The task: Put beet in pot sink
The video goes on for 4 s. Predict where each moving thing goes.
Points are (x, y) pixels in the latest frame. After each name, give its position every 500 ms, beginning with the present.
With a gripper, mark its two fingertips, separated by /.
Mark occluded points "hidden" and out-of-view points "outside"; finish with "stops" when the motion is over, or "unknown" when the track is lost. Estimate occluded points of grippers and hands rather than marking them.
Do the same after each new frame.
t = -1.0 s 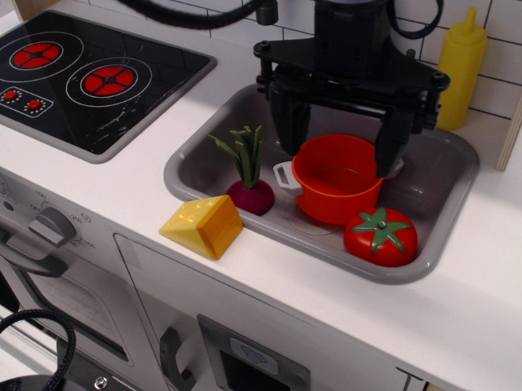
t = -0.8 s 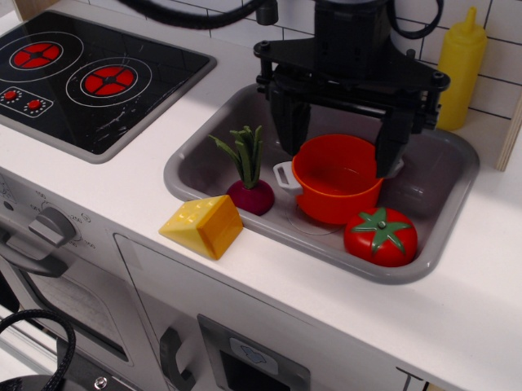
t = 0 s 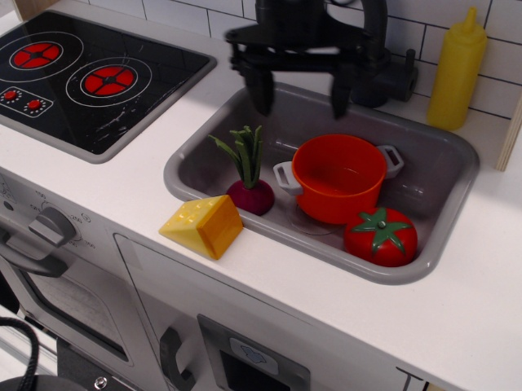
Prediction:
purple toy beet with green leaves: (249, 179) (249, 179) (249, 179) (250, 175) (259, 154) (267, 132) (322, 143) (338, 147) (346, 165)
black robot gripper: (264, 114)/(338, 118) (212, 106)/(279, 107) (217, 141)/(281, 143) (229, 152)/(266, 153) (244, 125)/(271, 126) (260, 99)/(276, 99) (322, 112)/(338, 112) (336, 116)/(351, 116) (314, 112)/(370, 112)

